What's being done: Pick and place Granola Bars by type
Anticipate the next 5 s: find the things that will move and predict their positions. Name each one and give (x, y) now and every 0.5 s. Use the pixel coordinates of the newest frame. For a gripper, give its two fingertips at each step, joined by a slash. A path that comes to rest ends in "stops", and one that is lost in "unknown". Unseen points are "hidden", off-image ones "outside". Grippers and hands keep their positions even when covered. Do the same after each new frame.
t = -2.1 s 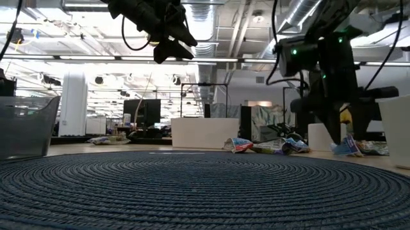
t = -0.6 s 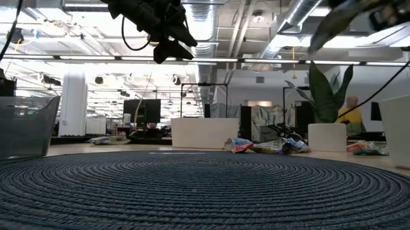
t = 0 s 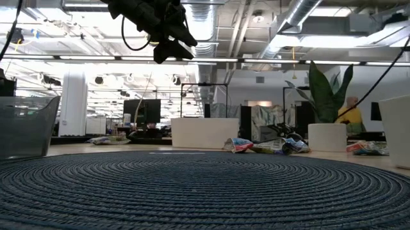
green and purple granola bar: (270, 147) (270, 147) (270, 147) (271, 147) (272, 146) (273, 145) (321, 80) (370, 15) hidden hidden hidden
robot's left gripper: (192, 57)/(195, 45) (190, 60)/(192, 47) (190, 60)/(192, 47) (189, 60)/(192, 48) (189, 61)/(192, 49) (188, 62)/(192, 50) (188, 62)/(192, 50) (188, 61)/(192, 50) (188, 61)/(192, 50) (186, 64)/(189, 52) (147, 90)/(153, 85)
robot's right gripper: outside outside outside (306, 72)/(320, 88) (277, 141)/(293, 144) (281, 144)/(284, 144) (285, 58)/(285, 59) outside outside outside (295, 40)/(299, 63)

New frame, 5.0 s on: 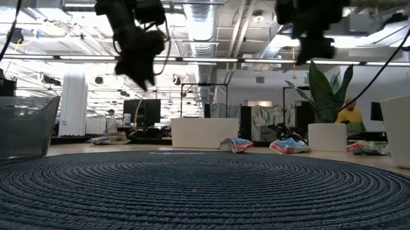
purple and white granola bar: (109, 141) (109, 141) (109, 141) (109, 141) (110, 141) (110, 141) (110, 141) (110, 141) (111, 141) (112, 138) (119, 115)
robot's left gripper: (147, 90)/(153, 85) (102, 115)/(110, 118) (96, 138)/(103, 141) (96, 135)/(103, 140) (103, 135)/(107, 139) (106, 137)/(109, 140) (105, 136)/(111, 140) (108, 136)/(114, 140) (107, 137)/(112, 140) (105, 143)/(108, 146) (114, 123)/(115, 123)
robot's right gripper: (295, 40)/(299, 63) (273, 43)/(277, 63) (268, 39)/(273, 60) (264, 35)/(270, 58) (260, 29)/(266, 53) (254, 16)/(260, 41) (254, 16)/(260, 41) (254, 16)/(260, 41) (254, 16)/(260, 41) (253, 14)/(259, 39) (248, 9)/(253, 34)

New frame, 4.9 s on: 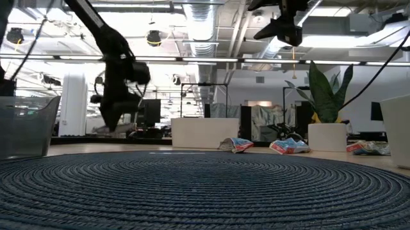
purple and white granola bar: (113, 129) (143, 59) (171, 10) hidden hidden hidden hidden hidden hidden hidden hidden
robot's left gripper: (109, 131)/(110, 131) (142, 72)/(143, 70) (175, 1)/outside outside outside outside outside (171, 6)/outside (145, 17)/outside (145, 18)/outside (158, 36)/(165, 18)
robot's right gripper: (251, 12)/(256, 37) (231, 14)/(238, 34) outside/(225, 13) outside outside outside outside outside outside outside (372, 28)/(385, 50)

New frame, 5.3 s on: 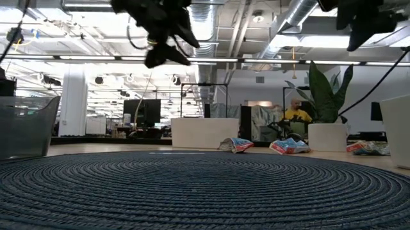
red and blue granola bar: (236, 145) (236, 145) (236, 145) (236, 145) (236, 145) (235, 146) (221, 112) (204, 71) (187, 29) (138, 16) (80, 10)
robot's left gripper: (189, 63)/(197, 47) (217, 96)/(230, 86) (215, 128)/(231, 120) (214, 130)/(231, 123) (222, 134)/(239, 126) (221, 149)/(239, 142) (223, 149)/(233, 145) (234, 130)/(236, 129) (203, 44)/(204, 43) outside outside
robot's right gripper: (342, 30)/(351, 50) (345, 28)/(350, 47) (340, 32)/(342, 49) (337, 33)/(339, 50) (328, 29)/(330, 47) (326, 28)/(329, 46) (326, 27)/(329, 45) stops

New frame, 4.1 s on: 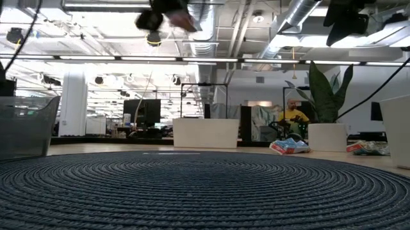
red and blue granola bar: (184, 21) (126, 15) (68, 8) hidden hidden hidden hidden hidden hidden hidden hidden
red and silver granola bar: (370, 148) (370, 148) (370, 148) (370, 148) (370, 148) (370, 148) (366, 148) (363, 148) (358, 148) (341, 147) (315, 142)
robot's left gripper: (188, 27)/(189, 25) outside outside outside outside outside outside outside outside stops
robot's right gripper: (326, 27)/(328, 45) (325, 25)/(326, 44) (325, 25)/(326, 44) (325, 25)/(326, 44) (329, 34)/(328, 49) (340, 83)/(341, 86) (364, 127)/(364, 123) (377, 141)/(370, 136) (361, 152)/(356, 147) (337, 145)/(336, 145) (280, 107)/(280, 107)

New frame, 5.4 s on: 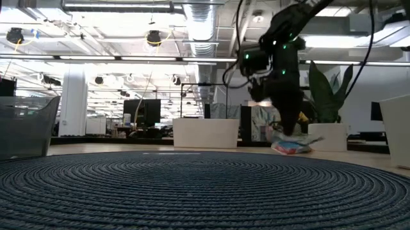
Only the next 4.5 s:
red and silver granola bar: (293, 138) (288, 146) (287, 146) (288, 146) (287, 146) (280, 139) hidden hidden hidden hidden
red and blue granola bar: (291, 148) (316, 149) stops
robot's left gripper: outside outside outside outside outside outside (114, 1)/outside outside outside outside
robot's right gripper: (289, 134)/(289, 134) (287, 139)/(287, 139) (286, 140)/(288, 141) (278, 130)/(280, 130) (292, 145)/(294, 145) (288, 144)/(289, 144) (223, 65)/(223, 65) outside outside outside

